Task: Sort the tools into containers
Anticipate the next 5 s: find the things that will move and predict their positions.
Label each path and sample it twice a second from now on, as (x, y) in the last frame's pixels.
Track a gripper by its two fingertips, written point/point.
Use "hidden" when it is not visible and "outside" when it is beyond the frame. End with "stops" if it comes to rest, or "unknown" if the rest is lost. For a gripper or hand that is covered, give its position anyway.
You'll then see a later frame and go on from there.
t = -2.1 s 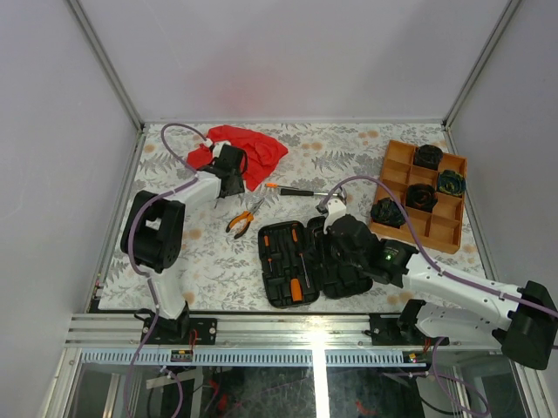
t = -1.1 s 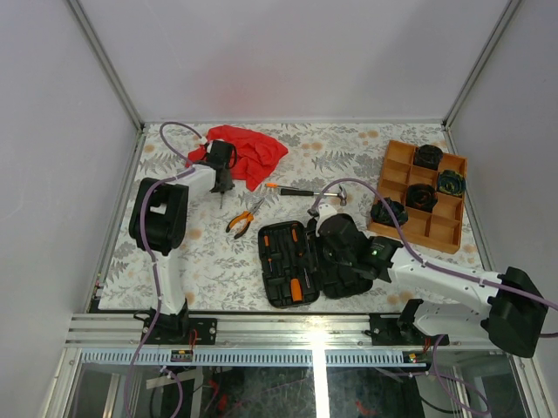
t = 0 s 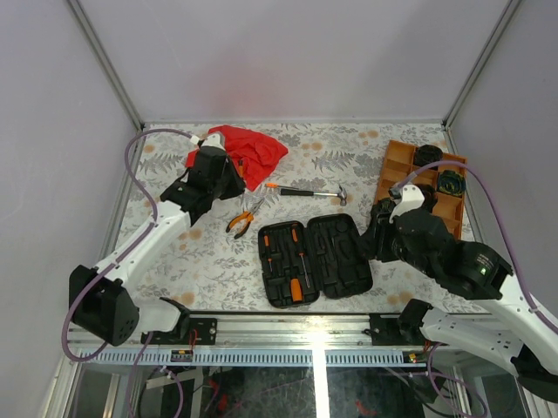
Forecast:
small orange-handled screwdriver: (242, 185) (241, 198) (239, 206) (255, 224) (270, 235) (279, 242) (282, 245) (288, 242) (288, 246) (284, 248) (281, 248)
robot's left gripper: (239, 184)/(242, 183) (240, 196)/(243, 196) (238, 204)/(241, 203) (254, 216)/(257, 215) (274, 234)/(276, 234) (281, 242)/(284, 242) (284, 244)/(286, 245) (275, 241)/(284, 241) (254, 248)/(262, 246) (256, 255)/(263, 253) (260, 257)/(264, 256)
robot's right gripper: (357, 239)/(370, 237) (350, 243)/(364, 241) (340, 252)/(355, 249) (323, 246)/(340, 243) (295, 234)/(308, 234) (284, 228)/(293, 229) (282, 234)/(284, 234) (287, 233)/(288, 233) (283, 232)/(285, 232) (277, 237)/(279, 237) (274, 239)/(275, 239)

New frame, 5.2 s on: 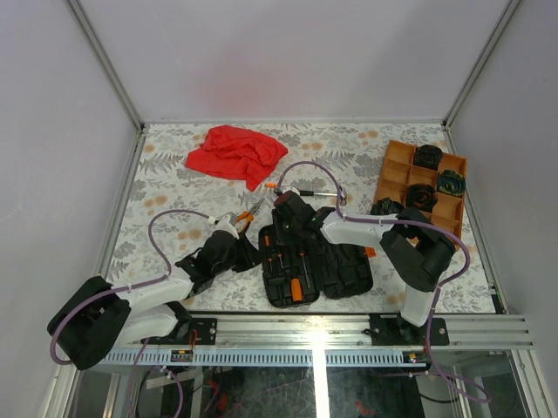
small orange-handled screwdriver: (279, 248) (281, 251) (283, 255) stops
robot's left gripper: (261, 257)/(265, 256) (263, 256)/(266, 255) (266, 259)/(268, 258) (268, 266)/(268, 265) (267, 266)/(267, 266) (268, 265)/(268, 265) (268, 265)/(268, 264) (268, 264)/(268, 264) (269, 266)/(270, 265) (265, 264)/(266, 264) (241, 240)/(252, 236)
robot's right gripper: (274, 240)/(277, 239) (276, 237)/(284, 235) (286, 238)/(293, 236) (287, 249)/(292, 248) (285, 255)/(289, 253) (285, 257)/(288, 255) (287, 257)/(287, 257) (286, 258)/(286, 258) (288, 262)/(288, 262) (284, 260)/(285, 260) (282, 232)/(294, 227)

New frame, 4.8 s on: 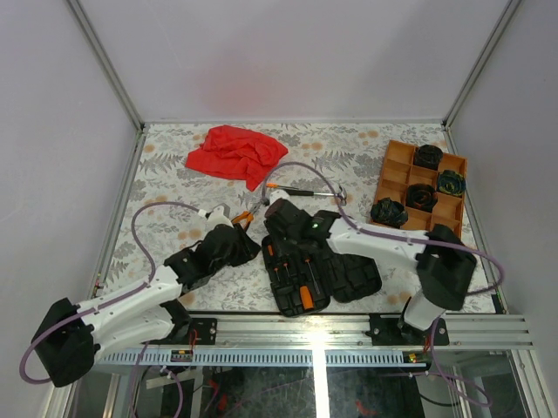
open black tool case: (322, 266) (322, 266) (322, 266) (317, 265) (308, 259) stops
small orange-handled screwdriver: (283, 258) (283, 258) (283, 258) (279, 255) (272, 248) stops
robot's left gripper: (252, 249)/(259, 246) (233, 231)/(247, 226) (233, 239)/(247, 234) (229, 238)/(246, 232) (227, 232)/(247, 226) (223, 217)/(243, 210) (217, 215)/(239, 209) (207, 218)/(230, 215) stops
robot's right gripper: (277, 247)/(283, 243) (318, 246)/(331, 242) (317, 267)/(327, 264) (315, 267)/(321, 266) (304, 252)/(314, 250) (327, 229)/(342, 226) (325, 220)/(342, 215) (289, 203)/(303, 194) (270, 191)/(279, 180) stops

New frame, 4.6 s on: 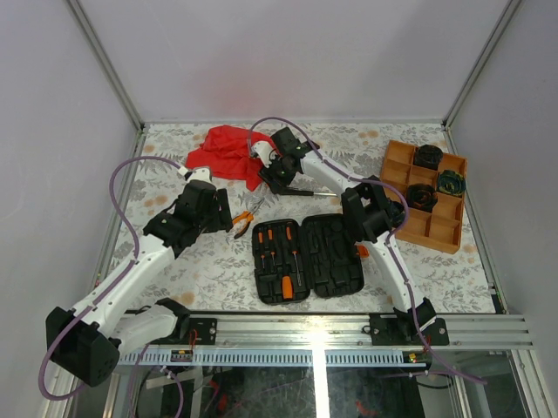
slim metal tool with orange grip: (282, 187) (282, 186) (282, 183) (299, 182) (316, 195) (325, 233) (313, 249) (313, 256) stops
robot's left gripper: (205, 220)/(228, 217) (205, 221)/(228, 218) (205, 222)/(228, 219) (204, 222)/(228, 219) (204, 222)/(228, 219) (204, 222)/(228, 219) (204, 222)/(228, 220) (204, 222)/(228, 220) (204, 222)/(228, 220) (204, 222)/(228, 219) (222, 226)/(243, 224)
robot's right gripper: (274, 193)/(280, 182) (274, 189)/(276, 185) (275, 181)/(276, 180) (282, 157)/(283, 156) (313, 189)/(315, 188) (323, 222)/(324, 222) (311, 240)/(312, 240) (311, 245)/(312, 246) (312, 245)/(314, 246) (310, 245)/(319, 245) (314, 250)/(323, 249)

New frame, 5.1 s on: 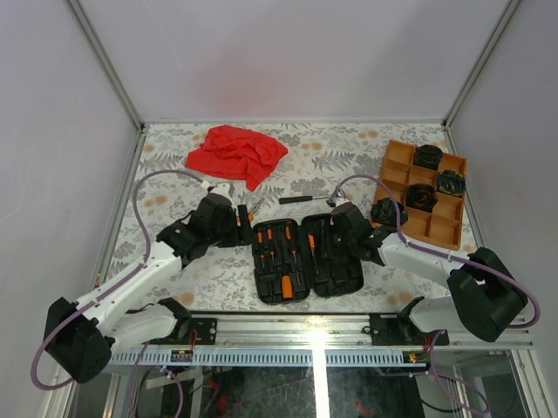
robot's left gripper: (233, 236)/(253, 234) (249, 248)/(267, 248) stops
robot's right gripper: (315, 251)/(324, 250) (312, 252)/(319, 251) (312, 254)/(318, 254) (312, 255)/(314, 254) (309, 254)/(311, 254) (309, 254)/(311, 254) (313, 255)/(322, 255) (318, 252)/(324, 252) (316, 255)/(319, 255) stops

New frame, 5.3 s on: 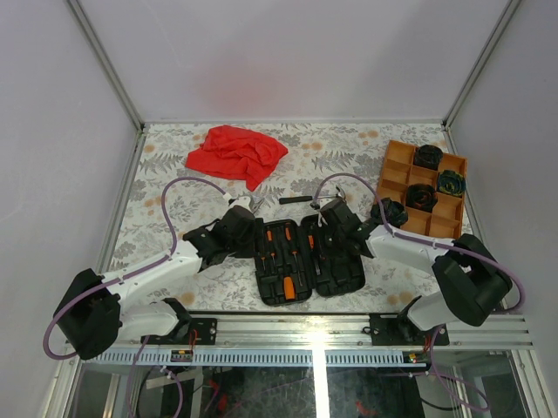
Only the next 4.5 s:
open black tool case: (309, 259) (299, 258) (296, 258) (297, 259) (300, 260) stops
small orange-handled screwdriver: (272, 249) (262, 251) (259, 252) (260, 251) (264, 250) stops
slim metal tool with orange grip: (315, 254) (305, 252) (301, 252) (303, 253) (306, 255) (308, 255) stops
robot's left gripper: (250, 249)/(267, 248) (250, 250)/(267, 250) (249, 257)/(262, 257) (251, 256)/(263, 255) (253, 254)/(265, 254) (248, 224)/(264, 222) (226, 223)/(243, 218) (219, 227)/(236, 222) (223, 225)/(236, 222) (233, 219)/(237, 218)
robot's right gripper: (313, 255)/(315, 254) (305, 253)/(306, 253) (303, 256)/(305, 256) (305, 258)/(309, 257) (316, 242)/(326, 239) (340, 243)/(354, 243) (342, 252)/(354, 251) (344, 247)/(356, 246) (346, 241)/(359, 240) (347, 241)/(360, 241)

